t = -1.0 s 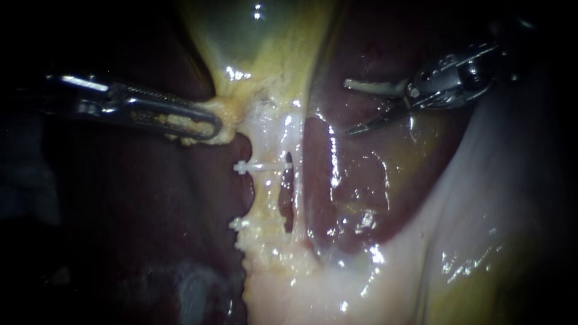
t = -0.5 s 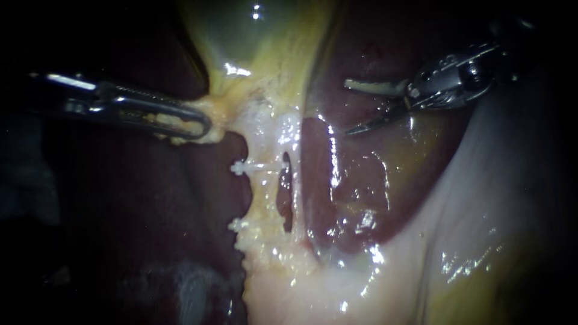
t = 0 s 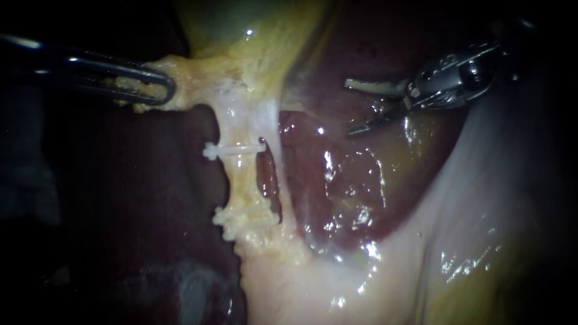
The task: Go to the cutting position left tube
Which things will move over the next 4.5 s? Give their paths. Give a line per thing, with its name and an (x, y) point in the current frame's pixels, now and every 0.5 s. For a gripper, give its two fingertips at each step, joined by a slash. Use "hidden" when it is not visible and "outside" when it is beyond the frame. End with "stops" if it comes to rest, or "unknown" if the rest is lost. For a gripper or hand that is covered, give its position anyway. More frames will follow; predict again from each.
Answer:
pale duct with white clips: (242, 174) (238, 169) (238, 170) (238, 171) (238, 171) (238, 172) (237, 174) (236, 175) (227, 178) (219, 181)
right gripper: (346, 83)/(347, 134) (347, 86)/(348, 136) (302, 128)/(299, 180) (265, 160)/(261, 211) (255, 165)/(251, 213) (257, 155)/(249, 196) (244, 161)/(230, 196) (215, 169)/(203, 202) (193, 173)/(184, 208) (171, 176)/(166, 214)

